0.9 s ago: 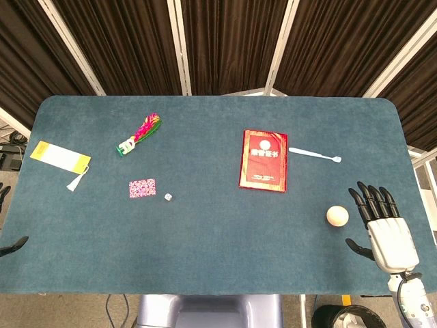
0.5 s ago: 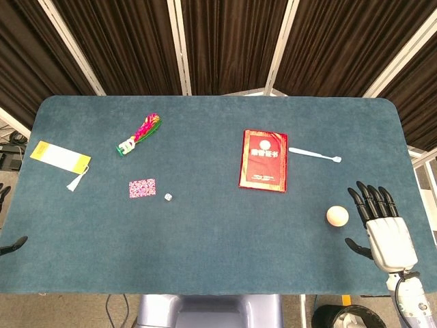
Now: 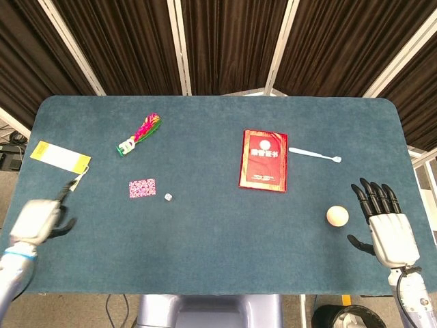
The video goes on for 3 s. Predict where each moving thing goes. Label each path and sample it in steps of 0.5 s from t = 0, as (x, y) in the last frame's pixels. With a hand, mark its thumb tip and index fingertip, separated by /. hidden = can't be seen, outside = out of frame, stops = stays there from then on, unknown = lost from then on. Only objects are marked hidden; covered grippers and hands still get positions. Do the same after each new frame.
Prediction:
left robot hand: (75, 219)/(75, 181) (133, 213)/(144, 186) (151, 216)/(164, 192) (155, 222)/(168, 198) (149, 226)/(162, 200) (132, 222)/(141, 194) (97, 211)/(94, 175)
right robot hand: (348, 236)/(352, 185) (346, 235)/(350, 183) (351, 232)/(357, 180) stops

